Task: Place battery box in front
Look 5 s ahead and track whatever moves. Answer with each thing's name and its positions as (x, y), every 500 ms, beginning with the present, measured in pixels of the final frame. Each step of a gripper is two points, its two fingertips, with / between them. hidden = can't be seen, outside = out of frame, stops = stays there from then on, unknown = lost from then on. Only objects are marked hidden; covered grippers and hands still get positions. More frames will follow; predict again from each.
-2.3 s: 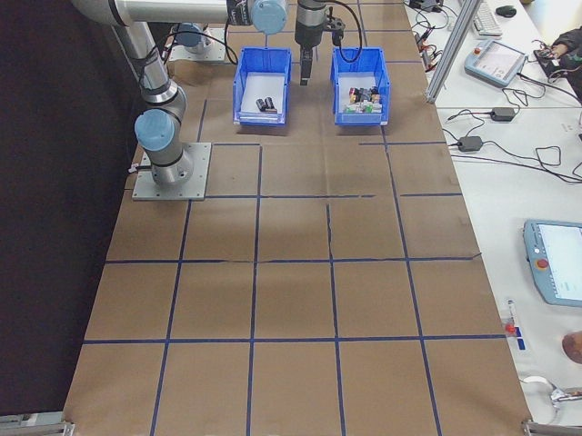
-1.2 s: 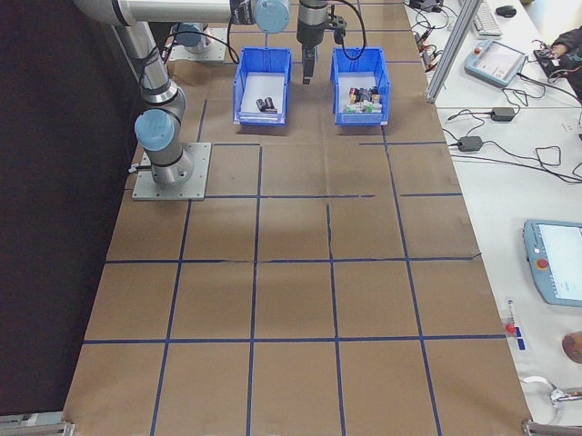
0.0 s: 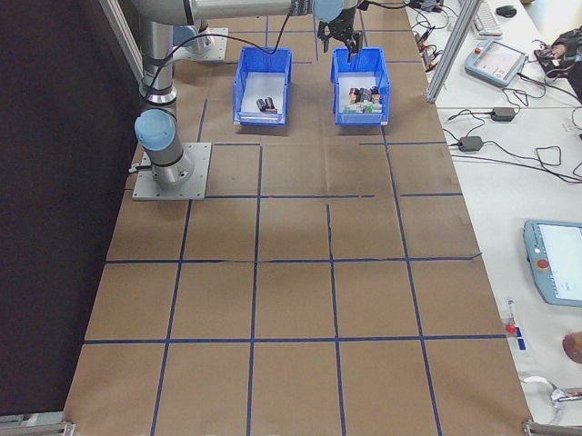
blue bin with dark batteries: (262, 86) (262, 86) (262, 86) (262, 86) (262, 86) (263, 86) (265, 86) (270, 84) (289, 73) (316, 69) (345, 68)
blue bin with colourful buttons: (360, 86) (360, 86) (360, 86) (360, 86) (360, 86) (365, 85) (372, 83) (378, 85) (379, 118) (367, 136) (351, 150)
robot's left gripper: (239, 13)/(259, 17) (223, 36)/(244, 39) (225, 50)/(246, 52) (233, 60)/(254, 60) (232, 64)/(253, 65) (234, 72)/(251, 73) (244, 75)/(244, 75) (249, 73)/(249, 73) (266, 59)/(266, 59) (292, 48)/(292, 48) (324, 53)/(324, 53)
robot's right gripper: (327, 52)/(349, 61) (325, 52)/(349, 54) (322, 56)/(345, 55) (323, 65)/(345, 65) (329, 72)/(346, 71) (338, 74)/(339, 74) (343, 73)/(343, 73) (354, 72)/(354, 72) (353, 100)/(353, 100) (333, 128)/(333, 128) (317, 140)/(317, 140)

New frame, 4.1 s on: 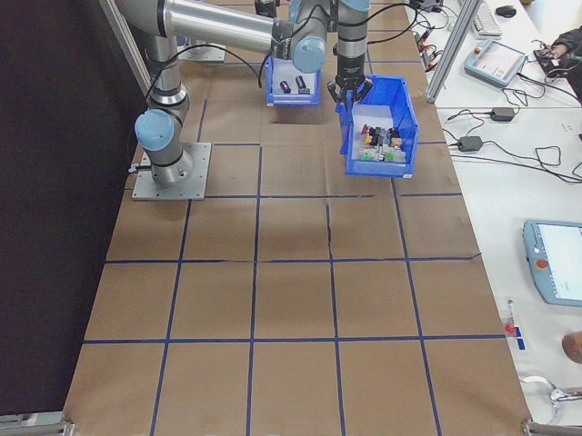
blue bin with dark batteries: (294, 70) (323, 69) (352, 67) (359, 71) (362, 76) stops
blue bin with colourful buttons: (379, 126) (363, 140) (347, 153) (329, 153) (311, 150) (296, 142) (288, 124) (287, 110) (290, 99) stops
robot's left gripper: (272, 55)/(272, 55) (299, 48)/(299, 48) (330, 56)/(330, 56) (336, 67)/(352, 64) (342, 63)/(358, 59) (337, 41)/(360, 40) (327, 4)/(346, 10) outside outside stops
robot's right gripper: (349, 109)/(349, 109) (329, 132)/(329, 132) (315, 141)/(315, 141) (304, 142)/(304, 142) (283, 139)/(283, 139) (271, 127)/(271, 127) (264, 110)/(264, 110) (260, 101)/(260, 101) (265, 89)/(265, 89) (265, 84)/(266, 83) (254, 84)/(274, 82)

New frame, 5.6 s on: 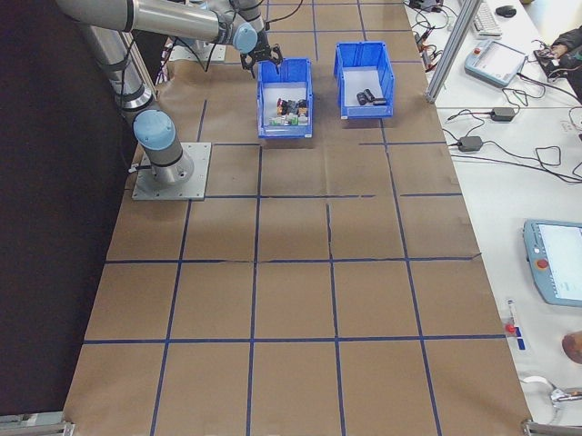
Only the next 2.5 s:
robot's right gripper: (256, 78)/(278, 74) (264, 67)/(287, 65) (288, 66)/(309, 71) (310, 57)/(324, 71) (318, 61)/(322, 80) (320, 69)/(321, 88)

